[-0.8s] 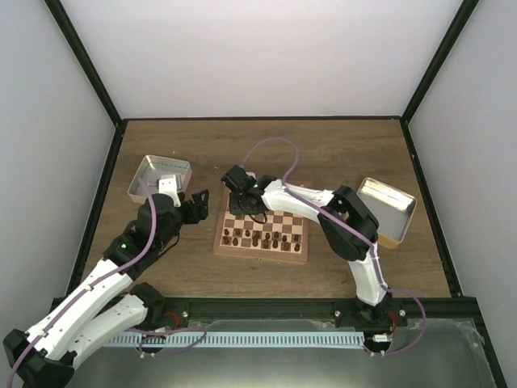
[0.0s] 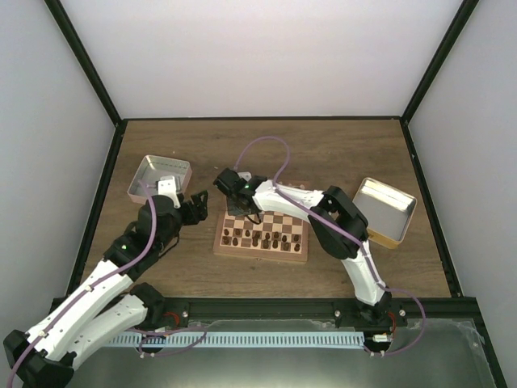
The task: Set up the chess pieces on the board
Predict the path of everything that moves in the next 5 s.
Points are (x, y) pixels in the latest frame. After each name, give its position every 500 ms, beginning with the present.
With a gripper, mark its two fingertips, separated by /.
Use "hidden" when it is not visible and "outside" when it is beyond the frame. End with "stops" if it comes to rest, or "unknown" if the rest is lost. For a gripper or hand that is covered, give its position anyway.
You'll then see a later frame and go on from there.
dark chess pawn: hidden hidden (233, 191) (228, 190) (228, 189) (227, 188) (232, 220) hidden hidden hidden hidden
left gripper: (207, 192)/(206, 203) (210, 195)/(209, 207) (223, 200)/(222, 210) (222, 192)/(230, 195) (225, 191)/(230, 195) (225, 192)/(227, 195) (231, 220)/(230, 225) (246, 235)/(242, 241) (249, 235)/(245, 239) (251, 234)/(246, 237) (252, 232)/(246, 235)
right gripper: (231, 205)/(239, 206) (233, 202)/(240, 204) (229, 179)/(233, 188) (226, 181)/(230, 189) (228, 181)/(234, 191) (231, 182)/(239, 193) (288, 178)/(287, 194) (306, 185)/(303, 202) (310, 189)/(306, 207) stops

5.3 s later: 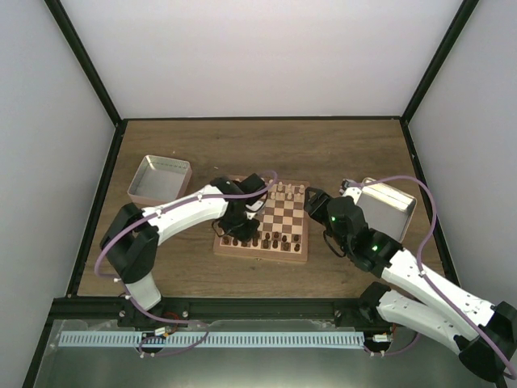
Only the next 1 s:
left gripper: (253, 231)/(246, 234) (242, 207)/(237, 222) (222, 198)/(218, 214)
right gripper: (307, 188)/(305, 208) (310, 190)/(307, 210) (316, 194)/(313, 217)

